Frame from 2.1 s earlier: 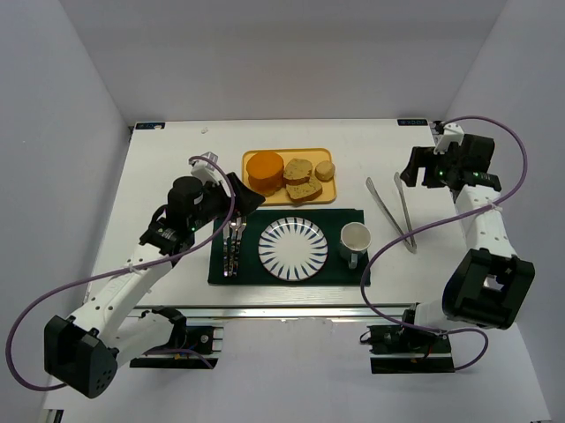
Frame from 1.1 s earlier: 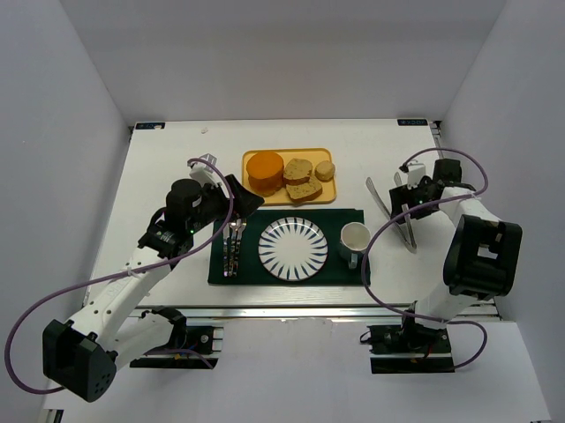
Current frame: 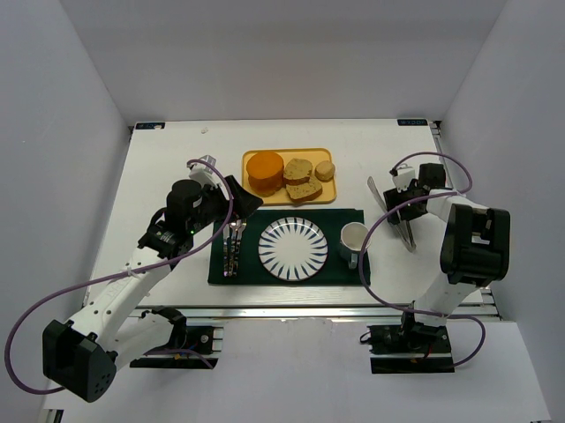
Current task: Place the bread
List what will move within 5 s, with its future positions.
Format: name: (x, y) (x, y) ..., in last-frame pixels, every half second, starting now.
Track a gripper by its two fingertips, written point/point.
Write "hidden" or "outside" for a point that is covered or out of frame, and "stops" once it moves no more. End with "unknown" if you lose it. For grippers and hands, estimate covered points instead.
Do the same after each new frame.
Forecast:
metal tongs: (395, 212) (396, 210) (364, 167) (327, 168) (309, 176) (298, 183) (296, 182) (295, 182) (301, 183) (312, 203) (322, 234)
round orange bread: (265, 173) (265, 173) (265, 173) (265, 173) (265, 173) (265, 173) (265, 173) (267, 173) (266, 181) (272, 204) (282, 232)
robot's left gripper: (241, 204)/(261, 200) (241, 204)/(261, 200) (241, 204)/(262, 200) (237, 205)/(258, 200) (230, 205)/(252, 200) (227, 205)/(249, 199) (227, 205)/(249, 199) (226, 205)/(249, 199) (224, 204)/(247, 198) (218, 203)/(241, 196) (218, 204)/(241, 197)
robot's right gripper: (390, 220)/(407, 214) (397, 217)/(398, 216) (363, 174)/(368, 171) (324, 173)/(331, 165) (304, 185)/(309, 173) (298, 192)/(302, 179) (300, 186)/(303, 172) (303, 184)/(304, 179) (303, 178)/(304, 173) (325, 216)/(326, 211) (336, 244)/(336, 235)

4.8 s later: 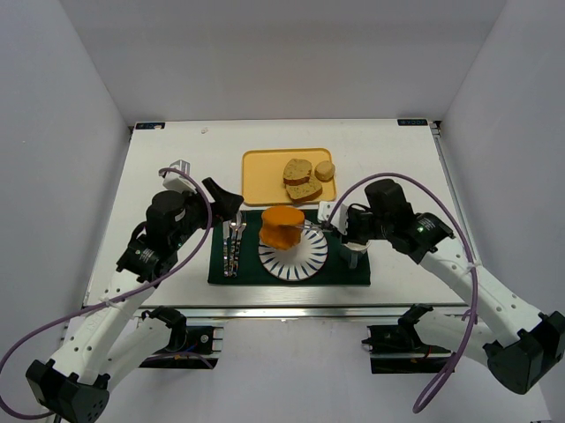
metal tongs: (321, 228) (322, 244) (317, 220) (322, 188) (325, 180) (331, 177) (332, 215) (325, 239) (325, 245) (326, 232) (334, 203)
round orange bread: (282, 227) (282, 241) stops
squarish seeded bread slice: (298, 171) (298, 171) (298, 171) (298, 171) (298, 171) (293, 161) (289, 200) (281, 228) (279, 236) stops
robot's right gripper: (333, 231)/(334, 226) (336, 253)/(335, 235) (324, 221)/(327, 204) (322, 183)/(326, 172) (325, 186)/(328, 176) (332, 180)/(333, 177) (342, 226)/(342, 222) (336, 238)/(336, 234) (333, 254)/(332, 237) (330, 231)/(331, 216) (340, 198)/(342, 187)

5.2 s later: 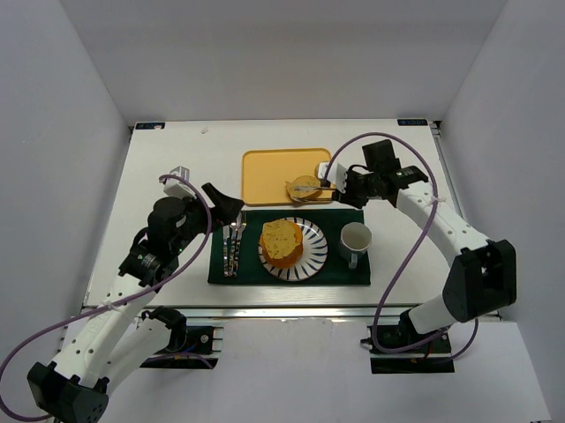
metal tongs: (336, 194) (336, 198) (335, 194) (335, 192) (333, 187) (325, 223) (320, 240) (324, 230) (350, 192) (397, 189) (392, 213)
oblong seeded bread slice: (304, 189) (304, 188) (304, 188) (302, 185) (292, 175) (281, 217) (279, 235) stops
robot's left gripper: (220, 208)/(242, 201) (222, 209)/(243, 201) (222, 209)/(243, 202) (222, 209)/(243, 202) (221, 209)/(243, 202) (221, 209)/(242, 202) (217, 210)/(238, 202) (218, 210)/(239, 202) (218, 210)/(240, 202) (225, 211)/(247, 205) (234, 218)/(256, 214)
robot's right gripper: (340, 201)/(342, 189) (340, 204)/(341, 192) (339, 199)/(340, 188) (338, 195)/(338, 191) (338, 183)/(339, 179) (336, 226)/(336, 221) (333, 243)/(331, 232) (334, 245)/(332, 232) (349, 182)/(351, 178) (394, 211)/(398, 210) (385, 220)/(407, 216)

